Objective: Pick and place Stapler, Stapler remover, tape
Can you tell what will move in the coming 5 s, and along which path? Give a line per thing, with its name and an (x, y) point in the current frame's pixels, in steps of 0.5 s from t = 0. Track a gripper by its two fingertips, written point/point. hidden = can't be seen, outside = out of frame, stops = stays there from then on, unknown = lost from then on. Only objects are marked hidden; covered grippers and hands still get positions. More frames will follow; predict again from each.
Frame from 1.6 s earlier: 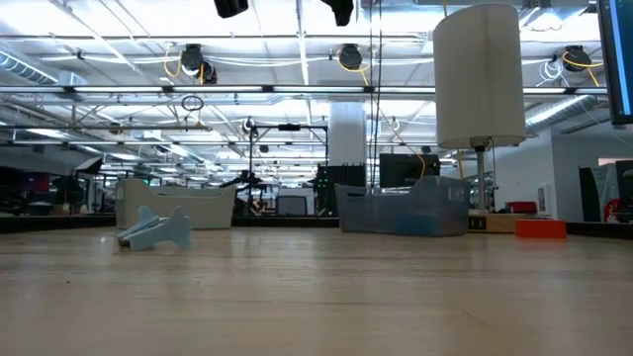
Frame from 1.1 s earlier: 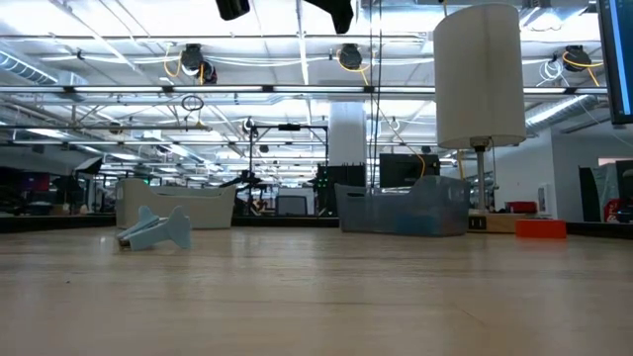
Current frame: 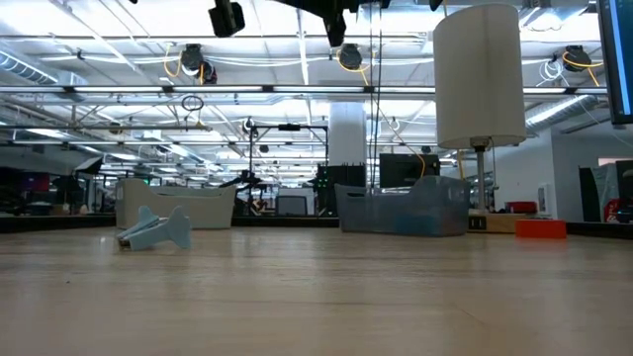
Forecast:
pink tape roll: hidden hidden (369, 153) (378, 195) (378, 206) (382, 220) stops
red tape roll: (540, 228) (540, 228) (540, 228) (540, 228) (540, 228) (540, 228) (540, 228) (540, 228) (540, 228) (540, 228) (531, 216)
robot's left gripper: outside (257, 22)/outside (235, 100)/(246, 76) (232, 105)/(243, 83) (232, 104)/(243, 83) (233, 104)/(243, 83) (232, 103)/(242, 82) (232, 103)/(242, 81) (233, 102)/(244, 79) (232, 101)/(243, 77) (231, 98)/(242, 73)
robot's right gripper: outside (303, 71)/(304, 73) (380, 153)/(381, 153) (394, 198)/(395, 198) (387, 201)/(390, 200) (384, 199)/(392, 197) (426, 137)/(433, 140) (562, 151)/(566, 150) (546, 194)/(551, 191) (542, 207)/(545, 202) (558, 239)/(559, 233)

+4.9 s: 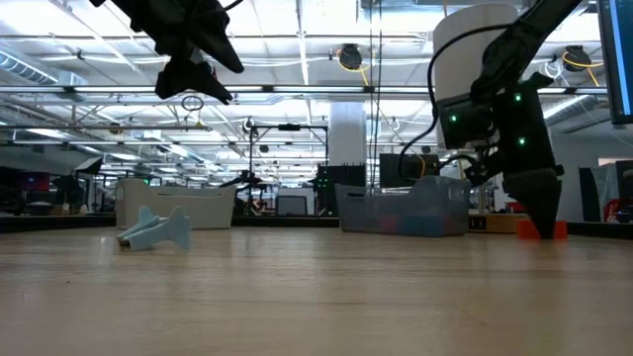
red tape roll: (540, 228) (494, 166) (448, 103) (410, 77) (383, 108) (382, 162) (381, 183) (382, 202) (365, 223) stops
robot's left gripper: (231, 98)/(242, 74) (230, 97)/(242, 72) (244, 84)/(253, 57) (236, 94)/(244, 72) (221, 107)/(229, 90) (211, 94)/(216, 76) (211, 92)/(216, 74) (211, 92)/(216, 74) (208, 87)/(212, 67) (178, 70)/(175, 36) (32, 116)/outside
robot's right gripper: (552, 232)/(553, 226) (568, 229)/(568, 228) (488, 128)/(489, 131) (389, 57)/(390, 61) (368, 101)/(370, 103) (366, 162)/(369, 163) (364, 190)/(368, 191) (365, 196)/(373, 197) (358, 194)/(369, 196) (350, 114)/(357, 120) (394, 53)/(398, 63)

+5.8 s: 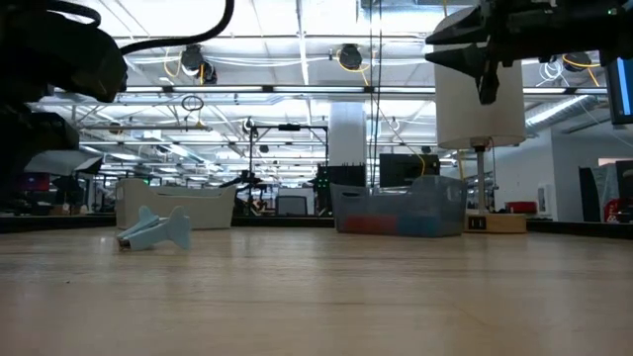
blue tape roll: hidden (2, 242) (81, 115) (229, 31) (287, 12) (297, 7) (302, 3) hidden hidden hidden (348, 19)
robot's left gripper: outside (1, 268)/outside (92, 175)/(88, 171) (254, 51)/(254, 44) (296, 33)/(297, 26) (304, 24)/(306, 17) (305, 20)/(307, 13) (323, 9)/(325, 2) (338, 10)/(339, 3) (345, 9)/outside (298, 78)/(305, 45)
robot's right gripper: (424, 43)/(424, 56) (424, 45)/(424, 58) (431, 34)/(427, 45) (429, 27)/(422, 40) outside/(375, 2) outside outside outside outside outside (344, 22)/(345, 23)

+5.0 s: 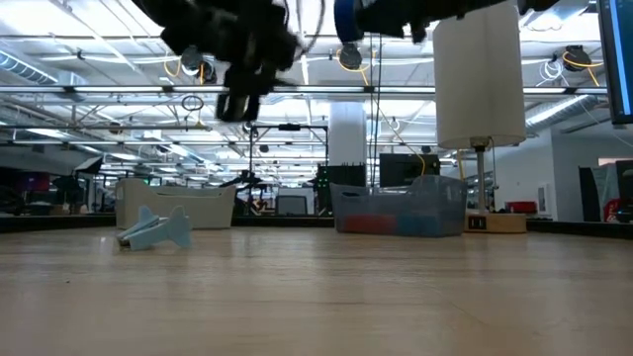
blue tape roll: (348, 19) (369, 110) (386, 175) (391, 198) (392, 206) stops
light blue staple remover: (155, 229) (155, 229) (155, 229) (155, 229) (155, 229) (155, 229) (155, 229) (155, 229) (158, 229) (162, 174) (158, 91)
robot's left gripper: (298, 78)/(305, 45) (238, 166)/(250, 153) (246, 151)/(256, 140) (244, 123)/(253, 109) (232, 116)/(238, 98) (170, 145)/(184, 129) (130, 205)/(151, 201) (135, 220)/(156, 218) (139, 224)/(147, 223) (159, 197)/(159, 197) (59, 43)/(60, 43)
robot's right gripper: (344, 22)/(345, 23) (379, 116)/(380, 116) (392, 184)/(394, 184) (396, 198)/(399, 197) (394, 194)/(401, 194) (383, 131)/(391, 135) (379, 91)/(386, 98) (379, 89)/(385, 97) (375, 85)/(381, 93) stops

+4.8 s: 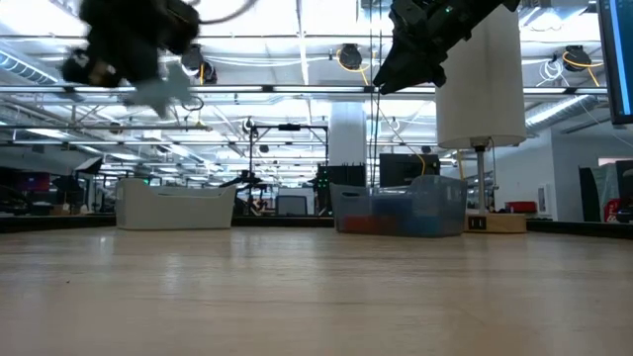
robot's left gripper: (156, 102)/(156, 101) outside outside outside outside outside (86, 49)/(93, 24) (103, 22)/outside (103, 23)/outside (109, 26)/outside (140, 2)/outside
robot's right gripper: (374, 85)/(380, 92) (374, 85)/(380, 92) (374, 85)/(380, 92) (374, 85)/(380, 92) (375, 85)/(380, 92) (526, 114)/(513, 125) outside/(626, 139) outside outside outside outside

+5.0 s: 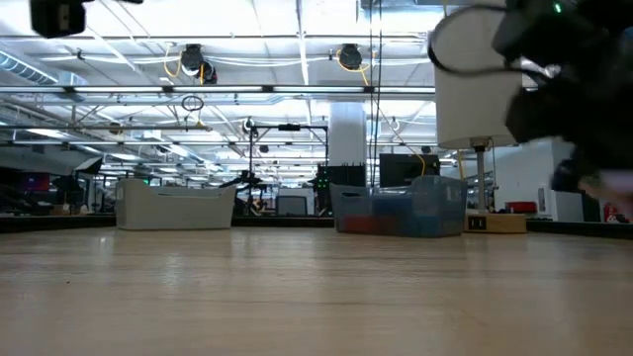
pink staple remover: (613, 188) (429, 36) (360, 3) (323, 1) (312, 6) (304, 16) (292, 30) (199, 68) hidden hidden hidden
robot's left gripper: (140, 2)/outside outside outside outside (312, 2)/outside outside (292, 18)/(292, 15) (205, 61)/(206, 59) outside outside outside
robot's right gripper: outside (400, 15)/(399, 24) (355, 2)/(354, 10) (318, 2)/(318, 10) (304, 13)/(304, 21) (303, 22)/(303, 29) outside/(310, 23) outside outside/(329, 12) outside/(326, 19) outside/(326, 19)

